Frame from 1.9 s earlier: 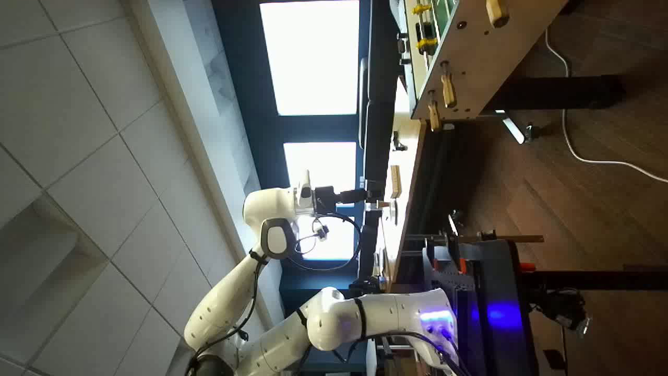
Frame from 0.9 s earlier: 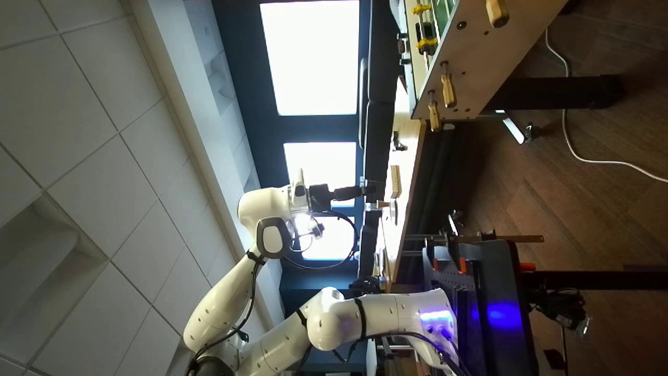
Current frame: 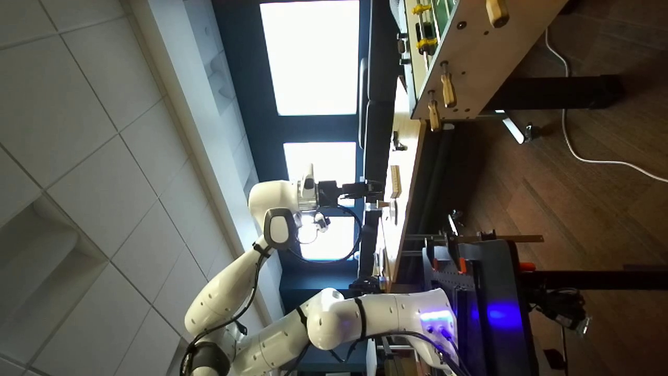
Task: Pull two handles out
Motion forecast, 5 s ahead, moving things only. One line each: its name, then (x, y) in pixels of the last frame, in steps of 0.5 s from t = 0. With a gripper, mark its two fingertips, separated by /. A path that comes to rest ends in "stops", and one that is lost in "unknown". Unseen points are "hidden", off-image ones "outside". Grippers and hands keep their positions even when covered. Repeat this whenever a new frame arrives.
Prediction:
gripper: (382, 186)/(376, 191) (380, 173)/(376, 184) (379, 155)/(376, 168) (382, 143)/(379, 158) (387, 130)/(383, 146) (393, 121)/(388, 136) (399, 122)/(394, 137) (406, 122)/(400, 137) (416, 121)/(409, 135) (420, 118)/(414, 133) (425, 117)/(418, 132)

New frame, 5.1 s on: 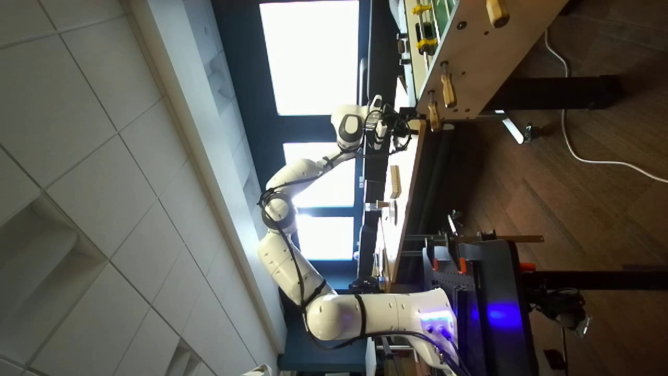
wooden foosball handle: (434, 116) (434, 116) (434, 116) (434, 116) (434, 116) (434, 116) (434, 117) (435, 121) (436, 128) (438, 136) (438, 144)
gripper: (425, 117)/(418, 132) (430, 117)/(422, 132) (435, 118)/(427, 133) (439, 119)/(431, 132) (442, 121)/(438, 127) (442, 121)/(438, 127) (442, 121)/(438, 127) (443, 126)/(439, 132) (444, 132)/(440, 139) (446, 143)/(441, 149) (447, 153)/(443, 158)

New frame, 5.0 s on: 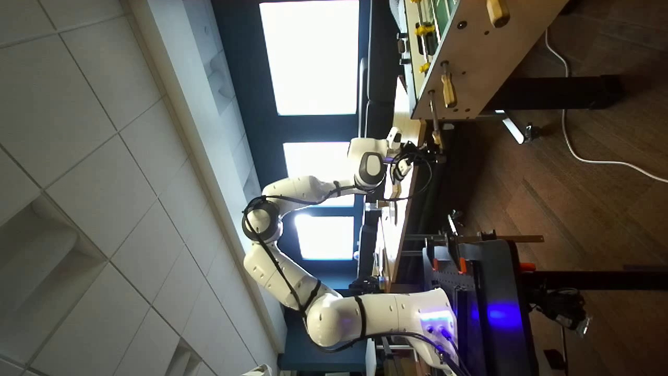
wooden foosball handle: (438, 144) (439, 153) (440, 157) stops
gripper: (447, 153)/(443, 158) (449, 160)/(444, 165) (451, 163)/(443, 171) (447, 163)/(438, 177) (418, 151)/(411, 167) (389, 135)/(385, 152) (387, 117)/(383, 135) (401, 93)/(396, 110) (416, 78)/(410, 96) (428, 72)/(421, 90) (436, 75)/(427, 93)

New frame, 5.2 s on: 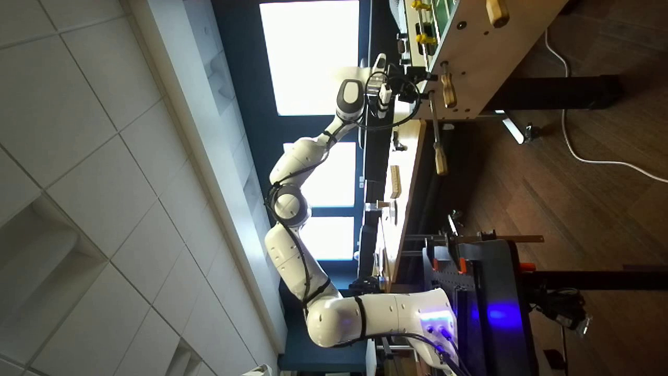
wooden foosball handle: (449, 91) (449, 91) (449, 91) (449, 91) (449, 91) (449, 91) (449, 92) (450, 97) (452, 112) (456, 133) (461, 165)
gripper: (437, 78)/(429, 96) (443, 82)/(434, 99) (450, 86)/(440, 103) (456, 88)/(444, 105) (460, 91)/(452, 104) (460, 95)/(454, 102) (460, 95)/(455, 102) (461, 101)/(456, 108) (464, 116)/(459, 123) (468, 138)/(462, 144) (475, 173)/(468, 178)

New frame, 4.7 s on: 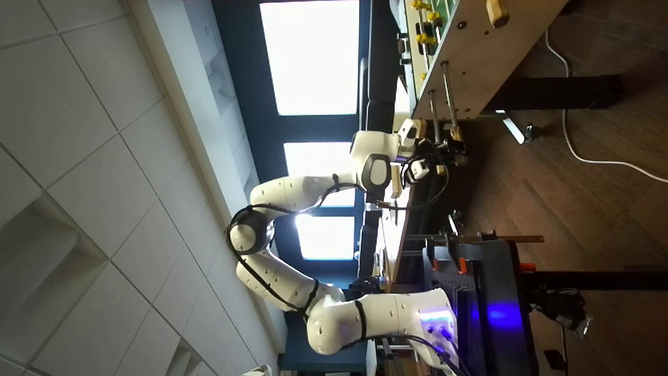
wooden foosball handle: (458, 145) (464, 180) (466, 189) stops
gripper: (471, 153)/(465, 158) (479, 192)/(471, 196) (481, 199)/(472, 202) (483, 200)/(471, 204) (489, 205)/(466, 209) (458, 173)/(442, 187) (410, 139)/(404, 158) (373, 125)/(369, 145) (341, 126)/(338, 145) (340, 132)/(337, 150) (342, 133)/(338, 150)

